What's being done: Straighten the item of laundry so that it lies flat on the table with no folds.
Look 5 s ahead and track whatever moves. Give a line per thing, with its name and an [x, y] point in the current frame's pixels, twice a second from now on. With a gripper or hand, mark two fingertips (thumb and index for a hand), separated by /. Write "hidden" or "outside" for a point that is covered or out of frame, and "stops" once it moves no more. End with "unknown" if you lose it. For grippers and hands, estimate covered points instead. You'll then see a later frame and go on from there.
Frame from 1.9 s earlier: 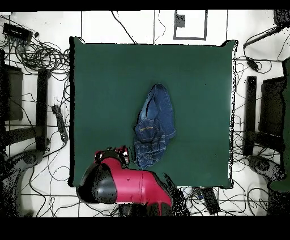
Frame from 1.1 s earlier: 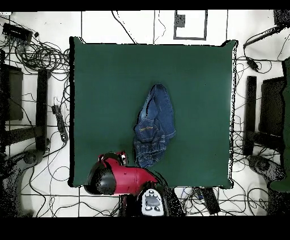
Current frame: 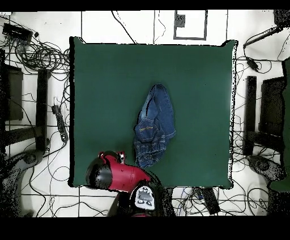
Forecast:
gripper: [114, 152]/[123, 152] [118, 151]/[127, 153] [138, 142]/[146, 146] [147, 142]/[154, 147] [139, 150]/[145, 156] [138, 156]/[144, 162] [149, 158]/[155, 165] [149, 158]/[154, 165] [148, 158]/[153, 165] [148, 160]/[153, 167] [148, 162]/[153, 169]

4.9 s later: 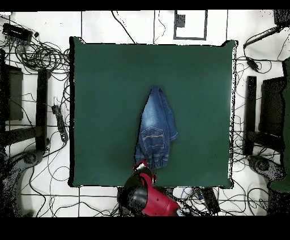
blue denim jeans: [155, 131] [156, 132] [156, 133] [156, 133] [156, 133] [150, 139] [139, 153] [122, 170] [103, 185] [93, 194] [90, 196]
gripper: [148, 162]/[153, 169] [149, 164]/[154, 171] [149, 165]/[154, 170] [150, 165]/[153, 169] [148, 165]/[150, 168] [135, 171]/[135, 171] [121, 186]/[121, 186] [103, 198]/[103, 199] [76, 218]/[76, 218] [63, 235]/[63, 235] [55, 237]/[55, 237]

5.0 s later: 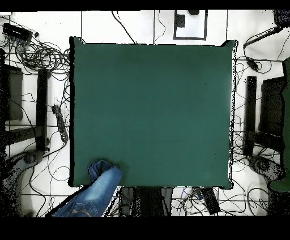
blue denim jeans: [90, 196] [84, 197] [81, 198] [69, 198] [63, 199] [60, 200] [58, 205] [48, 212] [42, 210] [38, 205] [29, 197]
gripper: [55, 237]/[55, 237] [38, 238]/[38, 238] [31, 238]/[31, 239] [23, 236]/[23, 236] outside outside outside outside outside outside [1, 230]/[1, 230]

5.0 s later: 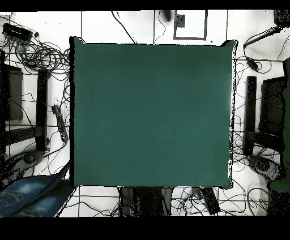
blue denim jeans: [29, 197] [28, 187] [26, 175] [27, 168] [36, 157] [49, 144] [62, 134] [73, 129] [82, 127] [89, 126] [93, 125]
gripper: [1, 230]/[1, 230] [2, 214]/[2, 214] outside outside [19, 164]/[19, 164] [53, 145]/[53, 145] [84, 134]/[84, 134] [104, 128]/[104, 128] [121, 121]/[121, 121] [132, 118]/[132, 119] [140, 118]/[140, 118]

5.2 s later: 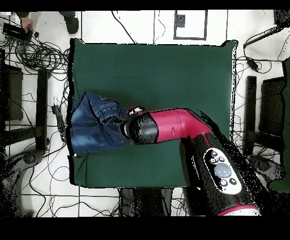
blue denim jeans: [94, 125] [96, 125] [98, 125] [101, 124] [106, 122] [109, 121] [111, 121] [117, 121] [126, 121] [130, 122] [133, 122]
human hand: [33, 29]/[27, 32] [33, 29]/[27, 31] [34, 29]/[27, 31] [34, 29]/[27, 32] [29, 16]/[25, 19] outside outside outside outside outside outside
gripper: [141, 119]/[141, 119] [143, 120]/[143, 120] [144, 117]/[144, 117] [150, 116]/[150, 117] [158, 116]/[158, 116] [161, 112]/[161, 112] [164, 112]/[164, 113] [174, 116]/[174, 116] [187, 119]/[187, 119] [193, 121]/[193, 121] [198, 120]/[198, 120]

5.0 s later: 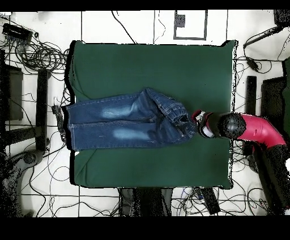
blue denim jeans: [133, 122] [138, 121] [142, 120] [147, 119] [149, 119] [150, 119] [151, 119] [152, 118] stops
human hand: outside outside outside outside outside outside [83, 43]/[78, 44] [87, 43]/[82, 44] [94, 43]/[88, 44] [92, 43]/[87, 44] [86, 43]/[82, 43]
gripper: [197, 120]/[198, 120] [203, 117]/[203, 117] [208, 115]/[208, 115] [213, 113]/[214, 113] [217, 111]/[217, 112] [217, 111]/[217, 112] [218, 111]/[218, 111] [219, 110]/[219, 111] [219, 111]/[220, 111] [218, 107]/[224, 113] [225, 108]/[225, 108]

